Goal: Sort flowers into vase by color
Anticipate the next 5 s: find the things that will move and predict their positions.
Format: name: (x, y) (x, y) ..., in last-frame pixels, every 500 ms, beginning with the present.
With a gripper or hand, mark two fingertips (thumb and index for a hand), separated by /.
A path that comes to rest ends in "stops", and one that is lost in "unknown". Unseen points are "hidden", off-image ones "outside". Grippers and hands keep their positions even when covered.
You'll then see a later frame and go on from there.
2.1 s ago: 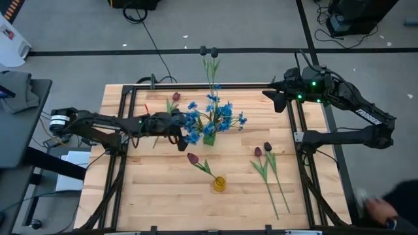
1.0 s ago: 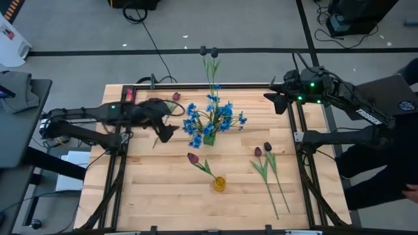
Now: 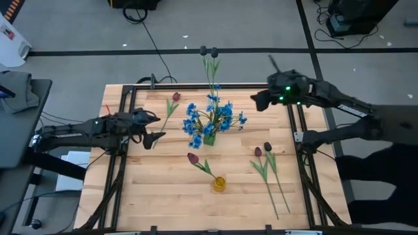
hand on the left: outside outside outside outside outside outside outside outside (415, 8)/(411, 13) (388, 9)/(383, 15) (350, 15)/(346, 21)
robot's left gripper: (161, 119)/(166, 133) (154, 115)/(162, 126) (154, 122)/(166, 128) (154, 120)/(167, 124) (159, 114)/(171, 119) stops
robot's right gripper: (250, 98)/(257, 95) (248, 115)/(255, 111) (249, 120)/(256, 115) (249, 121)/(256, 116) (249, 121)/(256, 116) (249, 120)/(256, 115) (249, 119)/(256, 113) (249, 119)/(256, 113) (250, 118)/(257, 112) (254, 114)/(261, 109) (259, 111)/(265, 106)

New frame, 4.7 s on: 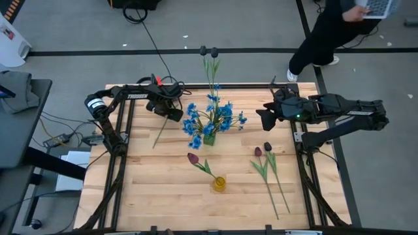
purple tulip: (168, 116) (168, 116) (167, 114) (166, 108) (162, 96) (166, 76) (173, 70) (177, 75) (187, 88) (206, 106) (221, 124)
hand on the left: (370, 10)/(364, 16) (337, 18)/(333, 24) (327, 16)/(324, 23) (337, 18)/(332, 24) (356, 17)/(349, 25) (348, 15)/(342, 24) (326, 14)/(323, 22) (323, 14)/(319, 22) (328, 15)/(324, 23) (328, 13)/(324, 21) (331, 14)/(326, 21)
hand on the right: outside outside outside outside outside outside outside (363, 8)/(361, 14) (386, 12)/(388, 19) outside outside
robot's left gripper: (165, 116)/(171, 119) (167, 117)/(169, 118) (166, 118)/(167, 118) (166, 108)/(167, 108) (160, 101)/(160, 101) (167, 79)/(167, 79) (174, 76)/(174, 76) (179, 82)/(179, 83) (185, 93)/(185, 93) (207, 112)/(207, 113) (223, 130)/(223, 130)
robot's right gripper: (256, 112)/(263, 106) (259, 111)/(266, 106) (263, 110)/(269, 105) (267, 108)/(274, 102) (268, 106)/(275, 100) (267, 106)/(273, 100) (263, 116)/(261, 106) (267, 123)/(261, 116) (270, 122)/(264, 117) (268, 121)/(263, 116) (266, 122)/(262, 118)

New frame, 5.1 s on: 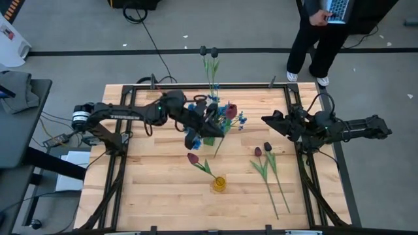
purple tulip: (224, 128) (229, 135) (232, 137) (234, 143) (237, 152) (239, 158) (239, 160) (237, 164) (236, 168) stops
hand on the left: (332, 14)/(327, 22) (330, 15)/(326, 22) (315, 13)/(313, 21) (305, 11)/(305, 19) outside (300, 46)/(295, 54) (319, 36)/(314, 44) (339, 18)/(334, 26) (349, 3)/(346, 10) (325, 12)/(319, 20) outside
hand on the right: outside outside (387, 30)/(386, 36) (377, 57)/(376, 64) (361, 63)/(360, 70) (346, 41)/(347, 48) outside outside outside outside (327, 36)/(325, 44)
robot's left gripper: (224, 134)/(224, 134) (228, 141)/(228, 141) (229, 143)/(229, 143) (235, 150)/(235, 150) (233, 157)/(233, 157) (237, 163)/(237, 163) (237, 164)/(237, 165) (236, 166)/(236, 167) (235, 168)/(235, 172) (235, 167)/(234, 173) (241, 155)/(239, 162)
robot's right gripper: (266, 122)/(261, 118) (264, 124)/(260, 120) (262, 127)/(258, 123) (263, 130)/(258, 126) stops

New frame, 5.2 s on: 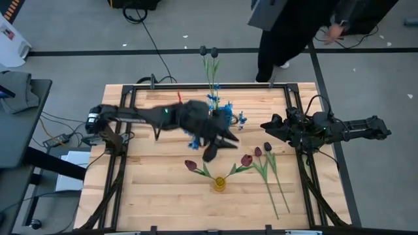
hand on the left: outside outside (307, 32)/(302, 39) (341, 51)/(333, 57) (358, 78)/(350, 84) (361, 97)/(354, 103) outside outside outside outside outside
hand on the right: (327, 36)/(325, 44) (339, 43)/(339, 49) (355, 43)/(355, 49) (366, 38)/(365, 44) outside (414, 114)/(411, 118) outside outside outside outside outside
robot's left gripper: (238, 141)/(237, 148) (202, 106)/(202, 113) (177, 99)/(178, 104) (169, 120)/(171, 124) (170, 126)/(172, 130) stops
robot's right gripper: (265, 131)/(260, 126) (262, 134)/(258, 131) (263, 131)/(259, 129) (258, 132)/(256, 128) (257, 137)/(260, 129) (266, 151)/(271, 145) (271, 156)/(278, 151) (275, 167)/(282, 164) (273, 169)/(281, 167) stops

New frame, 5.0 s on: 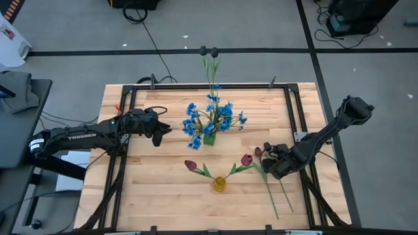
black tulip: (276, 172) (278, 171) (278, 168) (278, 164) (278, 139) (278, 109) (278, 79) (261, 61) (240, 47) (228, 44) (228, 51)
robot's right gripper: (274, 169)/(280, 168) (277, 171)/(281, 170) (277, 173)/(278, 173) (277, 165)/(277, 165) (277, 144)/(277, 144) (272, 113)/(272, 113) (280, 74)/(280, 74) (248, 56)/(248, 56) (235, 44)/(236, 44) (225, 49)/(225, 49) (224, 53)/(224, 53)

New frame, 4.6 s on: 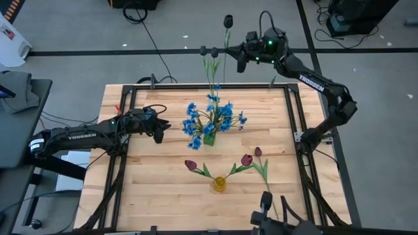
black tulip: (227, 45) (229, 53) (238, 61) (237, 64) (232, 67) (231, 70) (229, 71) (227, 70) (224, 74) (221, 85) (221, 95)
hand on the left: outside outside outside outside outside outside outside (385, 130)/(377, 132) (407, 138)/(398, 140) outside outside
robot's right gripper: (224, 50)/(224, 50) (225, 55)/(225, 55) (236, 65)/(236, 65) (236, 65)/(236, 65) (231, 69)/(231, 69) (229, 71)/(229, 71) (230, 69)/(230, 69) (224, 70)/(224, 70) (224, 72)/(224, 72) (219, 80)/(220, 79) (217, 87)/(219, 83)

